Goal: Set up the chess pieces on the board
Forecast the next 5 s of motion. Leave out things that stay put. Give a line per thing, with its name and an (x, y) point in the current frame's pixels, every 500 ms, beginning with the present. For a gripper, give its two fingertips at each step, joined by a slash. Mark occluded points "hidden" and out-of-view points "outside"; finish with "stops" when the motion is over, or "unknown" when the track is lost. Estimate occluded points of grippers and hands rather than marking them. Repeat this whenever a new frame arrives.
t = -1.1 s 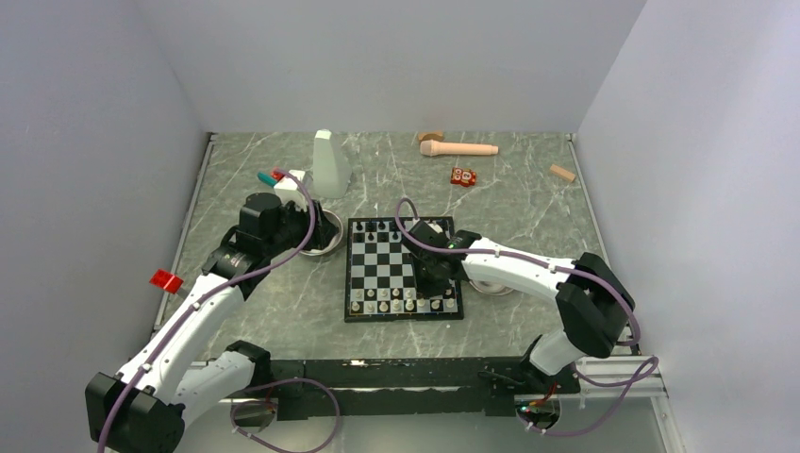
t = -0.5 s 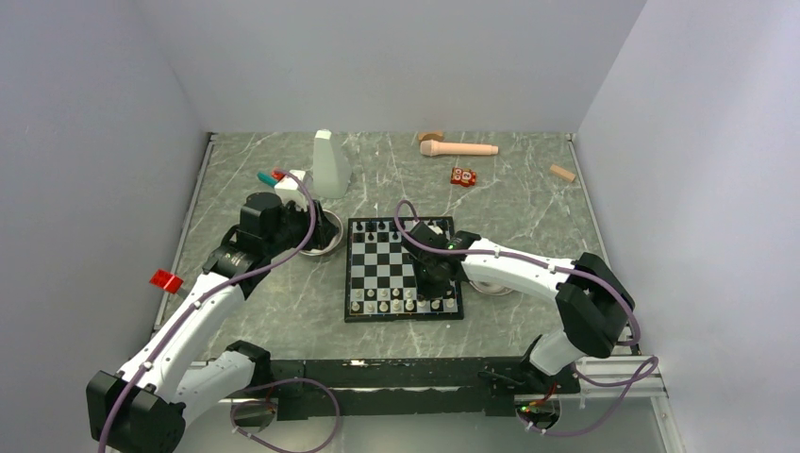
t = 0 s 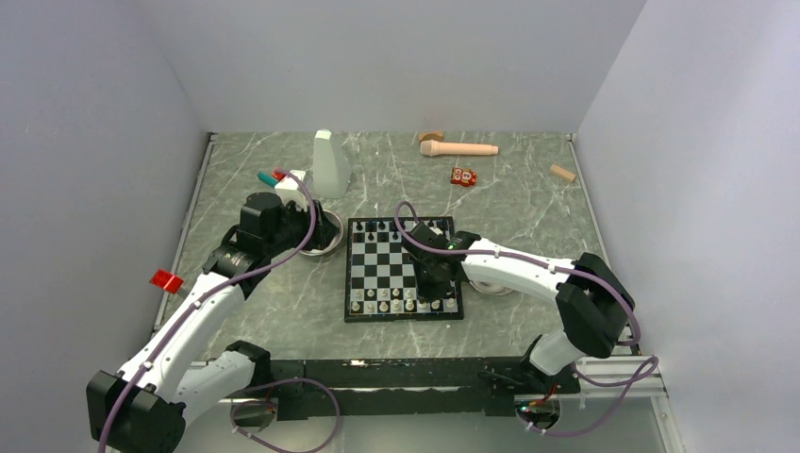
robot's left gripper: (323, 226)/(338, 228) (324, 226)/(339, 229) (325, 226)/(339, 229) (325, 226)/(340, 229) (320, 225)/(338, 228) (292, 218)/(316, 218) (292, 219)/(316, 219) (295, 221)/(318, 221) stops
robot's right gripper: (422, 300)/(425, 300) (422, 301)/(425, 301) (422, 302)/(425, 301) (419, 298)/(426, 297) (422, 274)/(436, 273) (467, 246)/(484, 250) (467, 282)/(471, 282) (454, 293)/(457, 294) stops

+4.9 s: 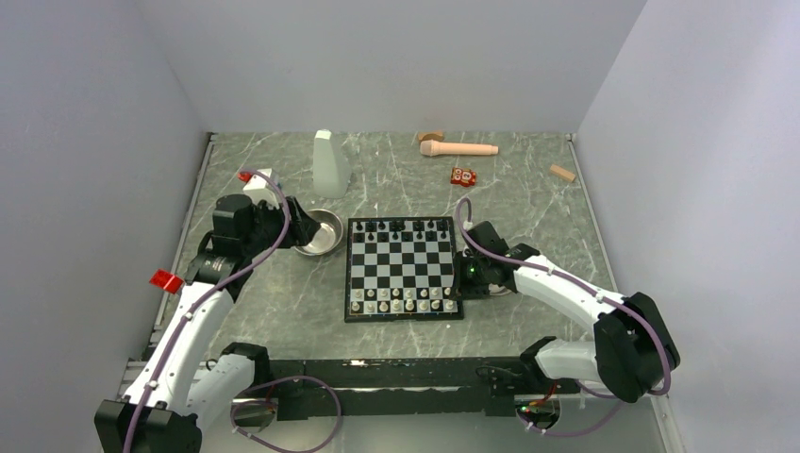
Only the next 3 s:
robot's left gripper: (296, 224)/(319, 223) (296, 224)/(319, 224) (296, 225)/(319, 224) (285, 225)/(315, 223) (250, 219)/(288, 215) (251, 231)/(288, 224) (249, 228)/(285, 219)
robot's right gripper: (451, 296)/(453, 297) (456, 284)/(459, 285) (464, 276)/(468, 277) (474, 245)/(492, 247) (508, 225)/(546, 236) (507, 233)/(544, 244) (499, 234)/(537, 241)

